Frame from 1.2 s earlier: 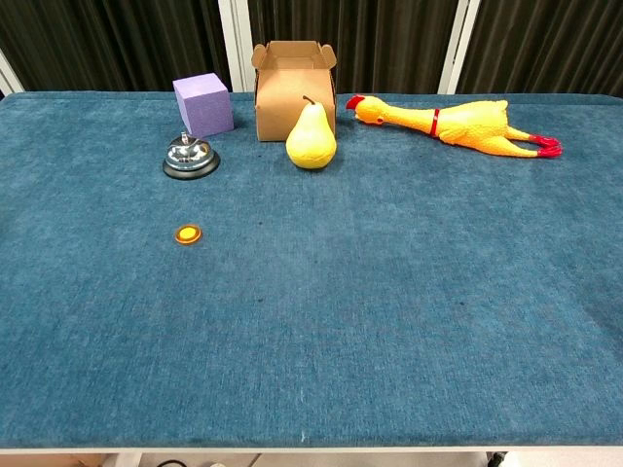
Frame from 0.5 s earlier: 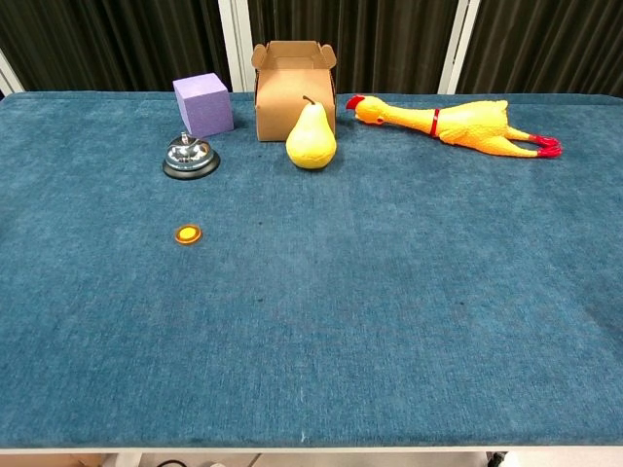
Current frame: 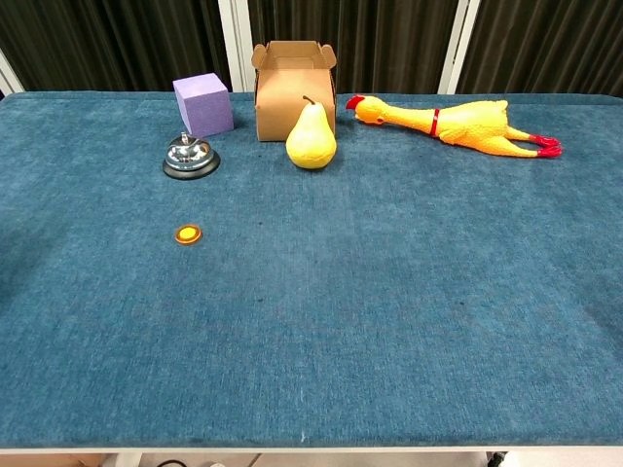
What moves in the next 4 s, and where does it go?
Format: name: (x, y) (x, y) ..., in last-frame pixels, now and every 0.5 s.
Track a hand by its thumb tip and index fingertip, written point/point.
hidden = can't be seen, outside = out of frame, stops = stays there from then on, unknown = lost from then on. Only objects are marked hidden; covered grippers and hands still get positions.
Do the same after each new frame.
small orange and yellow disc: (188, 234) (188, 234) (188, 234) (188, 234) (188, 234) (187, 234) (169, 221) (108, 152) (78, 62)
white and black robot hand: outside (92, 237)/(136, 143) (146, 245)/(183, 182) (159, 247)/(189, 202) (174, 249)/(197, 217) (179, 247)/(196, 224) (162, 232)/(178, 211) (98, 162)/(118, 142) (67, 74)/(92, 51)

